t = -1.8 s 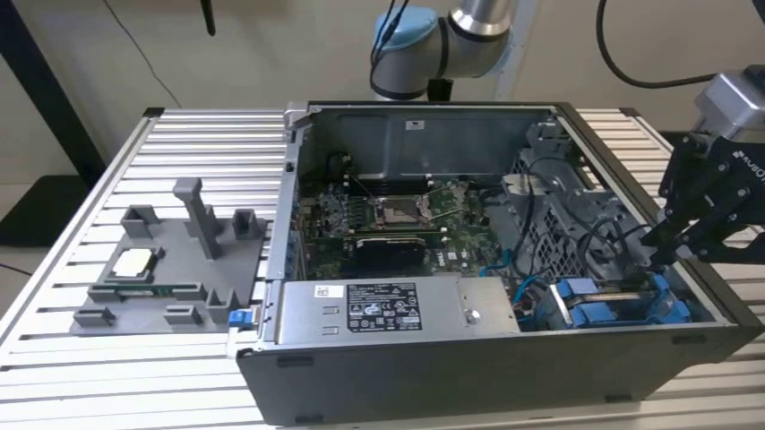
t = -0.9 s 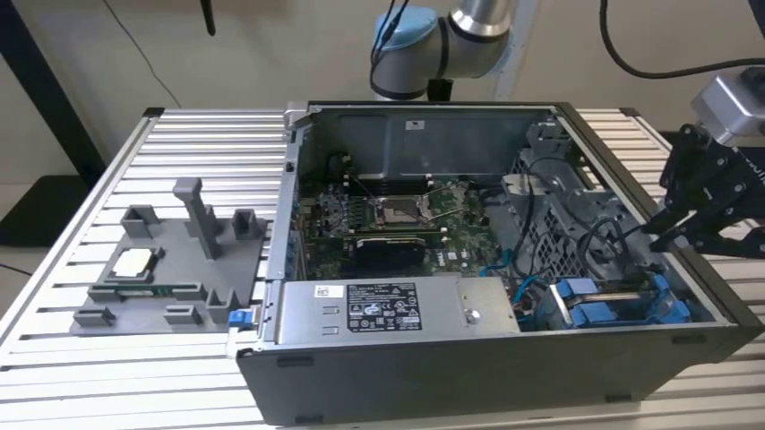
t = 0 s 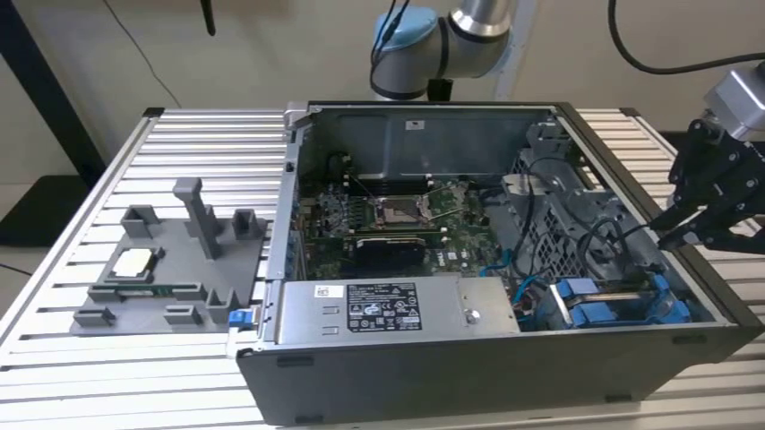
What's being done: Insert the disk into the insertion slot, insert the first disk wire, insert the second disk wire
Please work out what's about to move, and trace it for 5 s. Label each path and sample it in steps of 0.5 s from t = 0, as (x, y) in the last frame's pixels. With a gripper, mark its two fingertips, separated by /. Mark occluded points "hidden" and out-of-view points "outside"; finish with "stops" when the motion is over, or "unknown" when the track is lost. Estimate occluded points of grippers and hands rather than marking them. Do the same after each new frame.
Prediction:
black disk wire: (628, 233) (628, 232) (626, 229) (623, 225) (618, 222) (613, 220) (607, 217) (599, 221) (593, 226) stops
gripper: (660, 228)/(668, 243) (666, 229)/(675, 245) (667, 236)/(676, 252) (662, 227)/(667, 239) (663, 230)/(666, 235) (651, 228)/(654, 234) (636, 225)/(638, 231) (626, 234)/(629, 240) (617, 243)/(619, 249) (611, 246)/(614, 252) (611, 246)/(614, 252)

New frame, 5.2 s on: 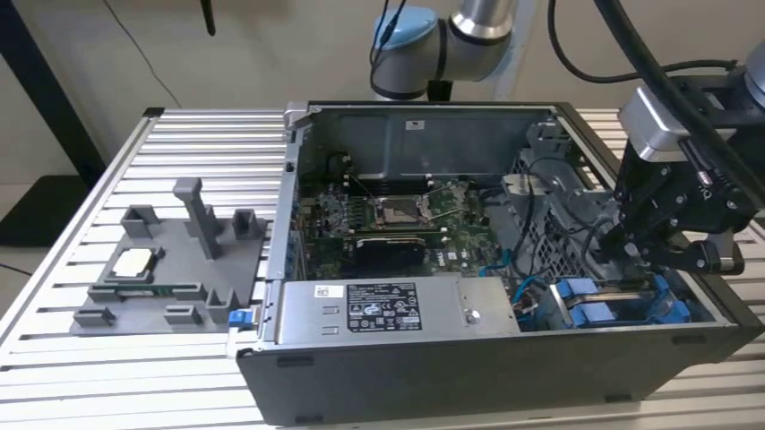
gripper: (612, 247)/(615, 253) (619, 249)/(621, 255) (620, 251)/(623, 257) (622, 253)/(625, 260) (625, 259)/(628, 265) (623, 265)/(626, 271) (621, 268)/(623, 274) stops

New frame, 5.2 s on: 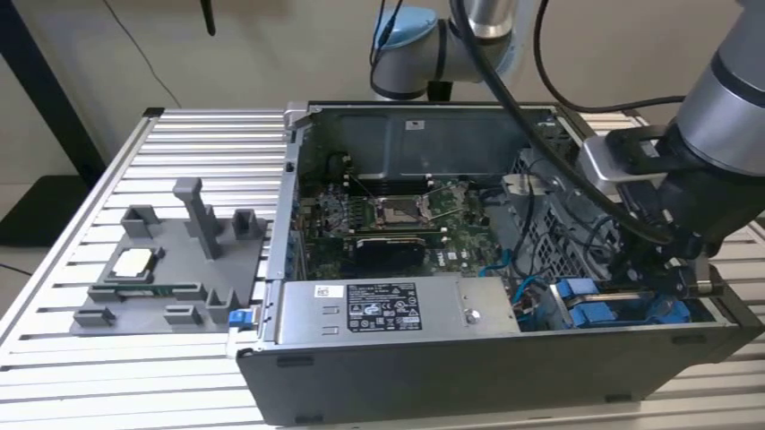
gripper: (621, 272)/(624, 278) (621, 272)/(624, 278) (620, 271)/(622, 277) (619, 272)/(622, 278) (617, 276)/(620, 282) (616, 266)/(625, 285) (625, 255)/(634, 273) (627, 252)/(636, 271) (634, 254)/(643, 273) (635, 256)/(645, 274) (640, 248)/(651, 267)

